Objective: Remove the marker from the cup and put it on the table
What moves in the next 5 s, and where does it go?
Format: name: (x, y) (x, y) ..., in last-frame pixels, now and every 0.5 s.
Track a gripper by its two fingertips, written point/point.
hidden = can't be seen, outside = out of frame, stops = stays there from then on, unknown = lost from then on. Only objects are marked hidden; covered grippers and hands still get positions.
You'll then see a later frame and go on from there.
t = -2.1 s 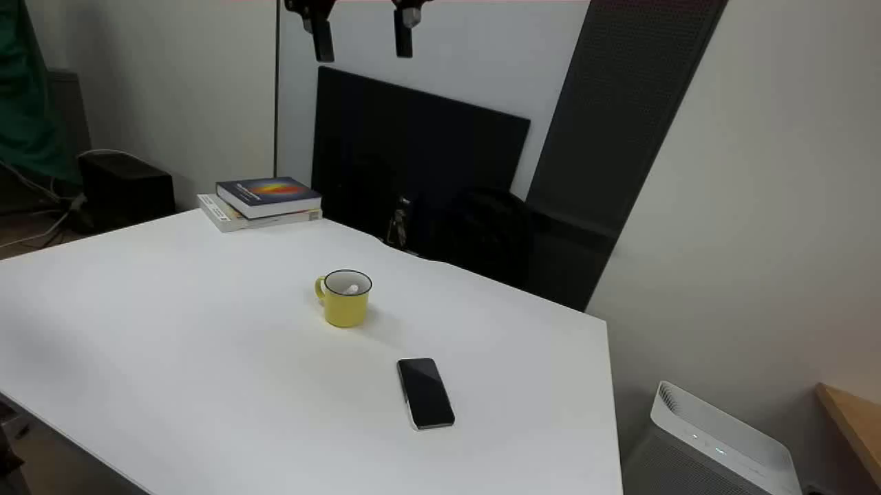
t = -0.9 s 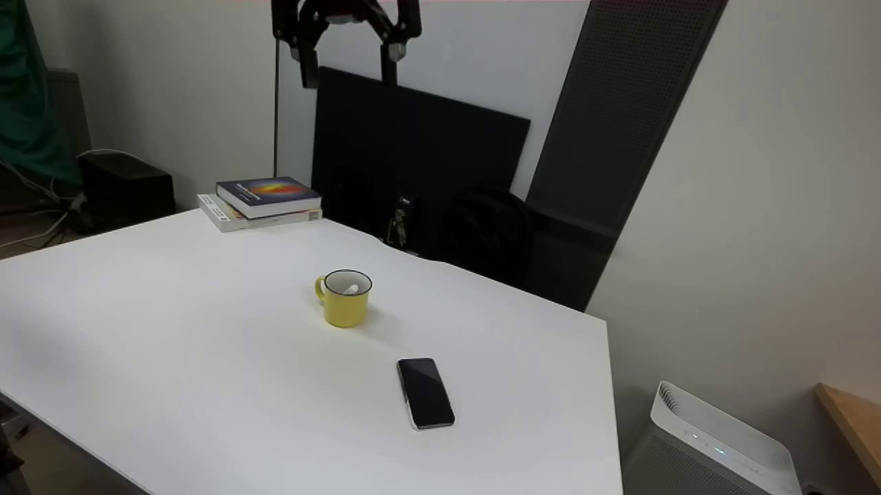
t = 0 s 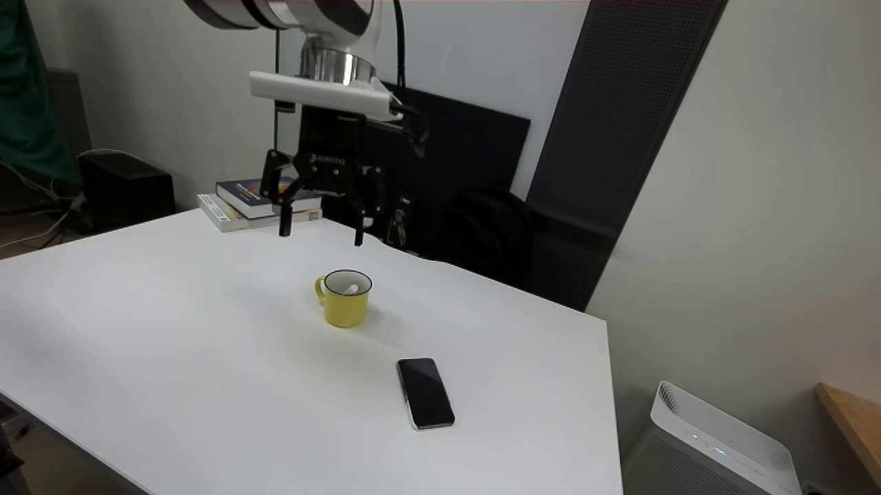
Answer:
gripper: (356, 243)/(289, 235) (356, 252)/(292, 245) (356, 252)/(292, 245) (369, 261)/(307, 255) (397, 274)/(344, 270) (411, 269)/(365, 260) (382, 268)/(339, 257) (381, 271)/(338, 261) (379, 272)/(336, 261) (386, 266)/(343, 260) (379, 272)/(336, 267)

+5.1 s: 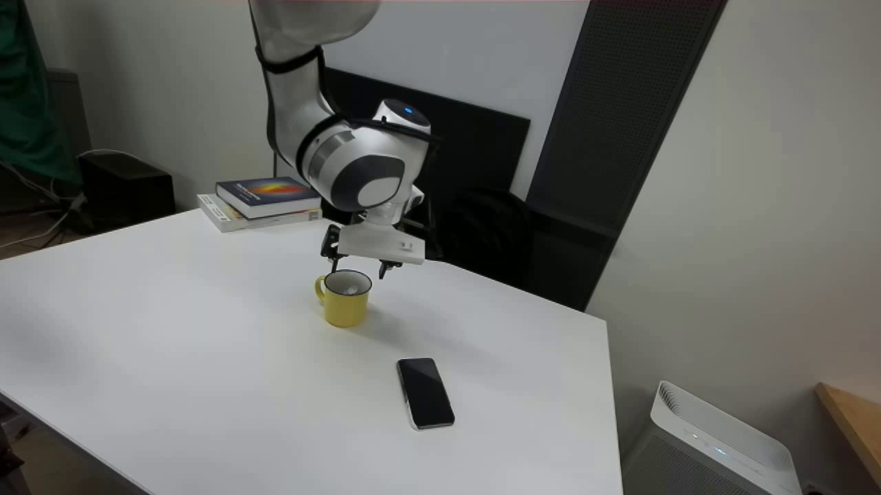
white marker with blue cap: (348, 300) (348, 300) (348, 300) (348, 299) (346, 298) (344, 297) (346, 294) (354, 278) (356, 260) (350, 247) (336, 240)
gripper: (380, 275)/(336, 270) (372, 286)/(328, 280) (369, 286)/(325, 280) (369, 288)/(324, 282) (363, 292)/(326, 287) (353, 292)/(340, 291) (352, 291)/(344, 290) (364, 274)/(356, 272) (359, 249)/(350, 247) (362, 234)/(353, 232) (345, 234)/(337, 230)

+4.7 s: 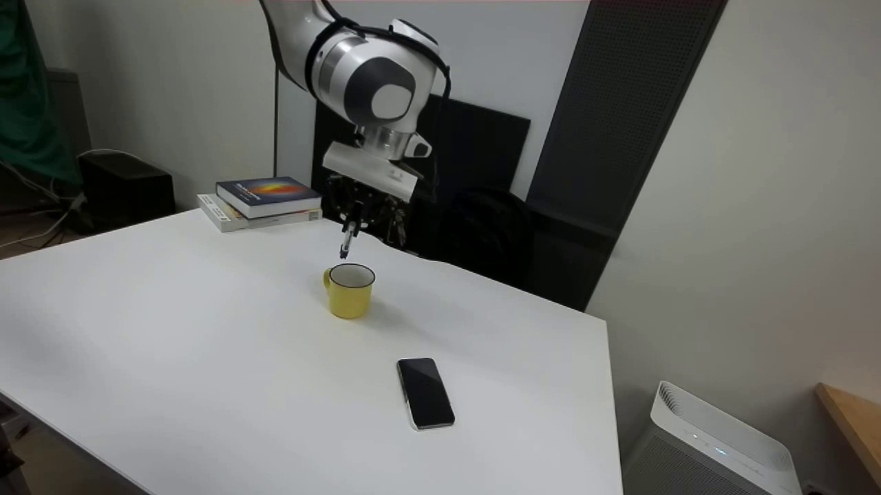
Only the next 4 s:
white marker with blue cap: (347, 241) (324, 242) (295, 262) (276, 292) (281, 322) (301, 331) (311, 344) (310, 354) (309, 364)
gripper: (356, 233)/(348, 230) (335, 239)/(328, 234) (301, 260)/(294, 254) (279, 296)/(273, 288) (284, 327)/(278, 318) (302, 338)/(292, 321) (313, 349)/(287, 311) (322, 352)/(287, 312) (337, 358)/(297, 327)

